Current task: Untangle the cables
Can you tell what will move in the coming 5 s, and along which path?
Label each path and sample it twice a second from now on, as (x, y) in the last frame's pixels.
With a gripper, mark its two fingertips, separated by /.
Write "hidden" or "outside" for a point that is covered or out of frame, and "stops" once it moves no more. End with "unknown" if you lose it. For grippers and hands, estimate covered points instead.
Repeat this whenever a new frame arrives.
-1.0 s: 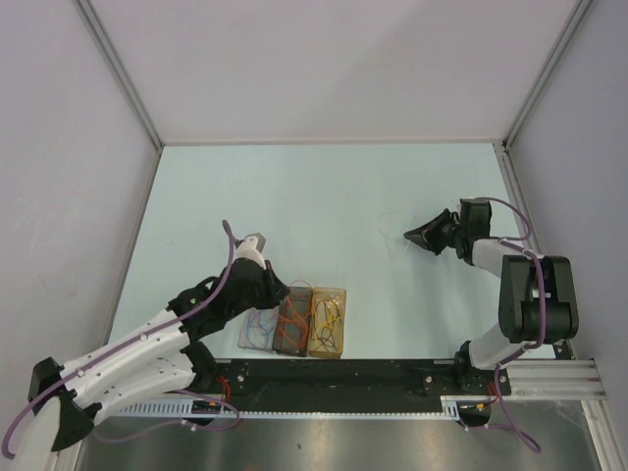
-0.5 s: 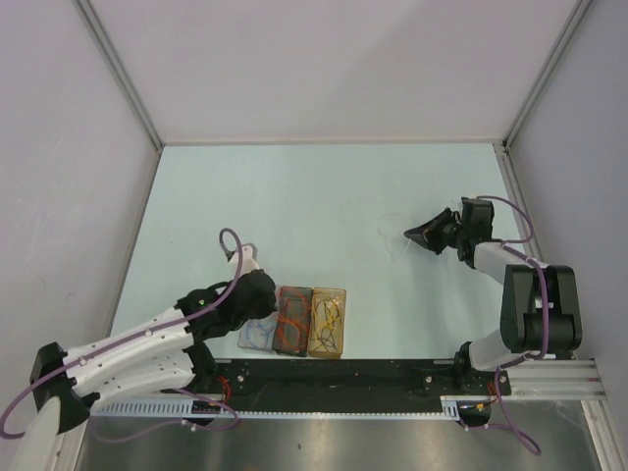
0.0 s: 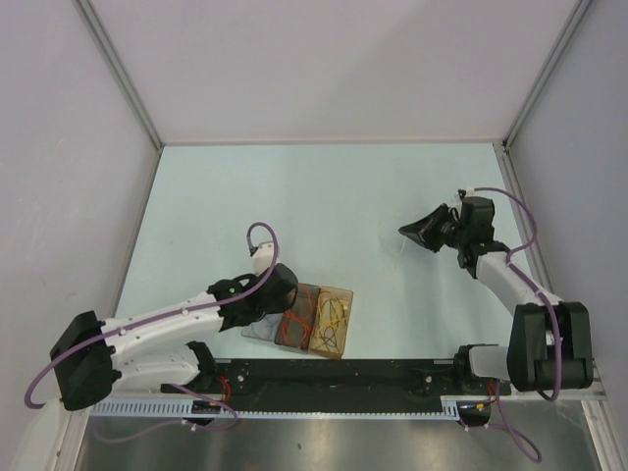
white cable: (394, 239) (388, 232) (362, 220) (335, 223) (340, 220) (327, 207) (275, 239) (285, 273) (294, 294) (303, 297) (306, 299)
robot's left gripper: (286, 298)/(286, 298) (291, 302)/(292, 301) (277, 288)/(302, 287) (286, 257)/(311, 261) (331, 241)/(331, 241) (303, 212)/(303, 212) (259, 222)/(259, 222) (277, 257)/(277, 257) (286, 270)/(286, 270) (291, 272)/(291, 272) (292, 283)/(292, 283)
robot's right gripper: (401, 230)/(401, 230) (383, 220)/(383, 220) (361, 210)/(361, 210) (334, 216)/(334, 216) (341, 216)/(341, 216) (351, 217)/(351, 217) (310, 274)/(310, 274) (288, 303)/(288, 303) (280, 311)/(283, 310) (309, 302)/(325, 297) (344, 291)/(355, 289)

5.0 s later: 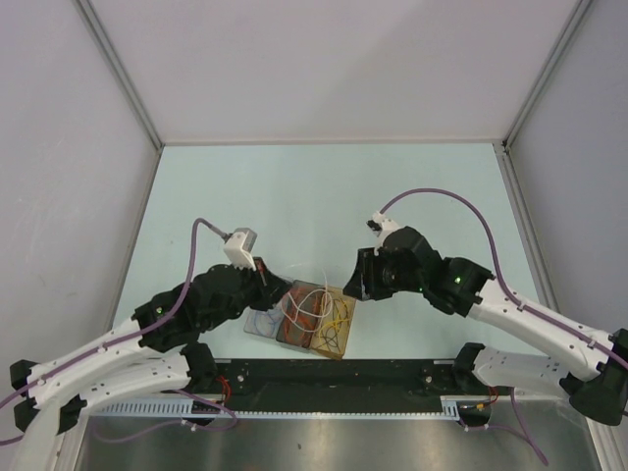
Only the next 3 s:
white cable: (306, 299) (294, 307) (311, 313) (319, 317) stops
robot's left gripper: (291, 284)/(291, 284) (270, 301)/(270, 301) (296, 306)/(296, 306) (296, 316)/(297, 316) (293, 298)/(314, 300) (252, 270)/(289, 273) (212, 260)/(250, 259)
robot's right gripper: (345, 291)/(354, 289) (333, 294)/(335, 294) (330, 292)/(331, 291) (331, 289)/(332, 289) (332, 281)/(338, 280) (347, 263)/(373, 262) (434, 234)/(467, 253)

